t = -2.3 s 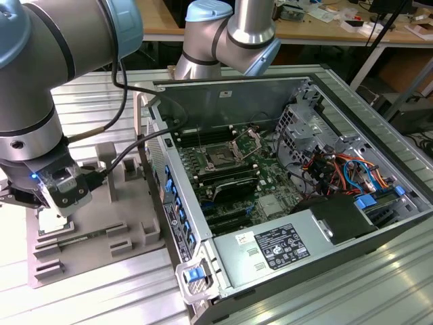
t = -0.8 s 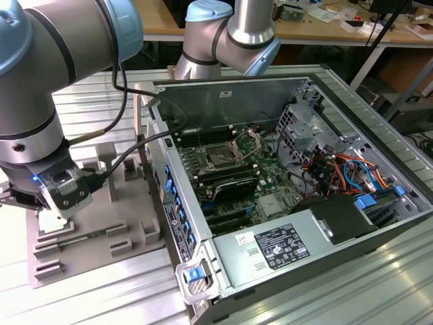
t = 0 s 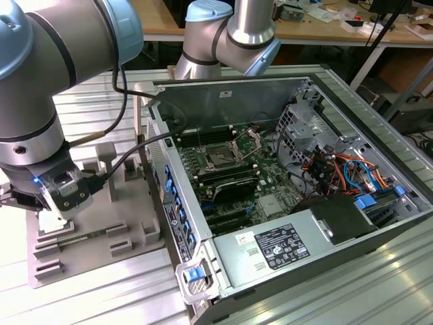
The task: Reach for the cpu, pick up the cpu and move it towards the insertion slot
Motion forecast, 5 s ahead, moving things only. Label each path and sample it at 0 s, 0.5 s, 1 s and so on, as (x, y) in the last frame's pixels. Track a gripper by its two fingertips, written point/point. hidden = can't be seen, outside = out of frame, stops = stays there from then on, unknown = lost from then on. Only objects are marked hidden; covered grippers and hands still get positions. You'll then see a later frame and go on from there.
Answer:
gripper: (63, 212)/(63, 212) (62, 213)/(61, 213) (57, 215)/(57, 215) (55, 216)/(55, 216) (55, 216)/(54, 217) (54, 217)/(54, 217) (54, 218)/(54, 218) stops

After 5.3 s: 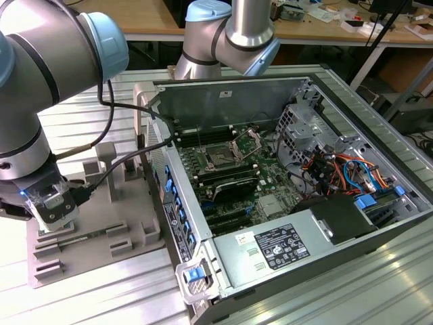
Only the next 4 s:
gripper: (53, 221)/(53, 221) (53, 221)/(53, 221) (53, 221)/(52, 221) (53, 221)/(52, 221) (52, 221)/(52, 221) (60, 219)/(44, 222) (67, 216)/(36, 224) (71, 215)/(31, 224) (71, 214)/(31, 224)

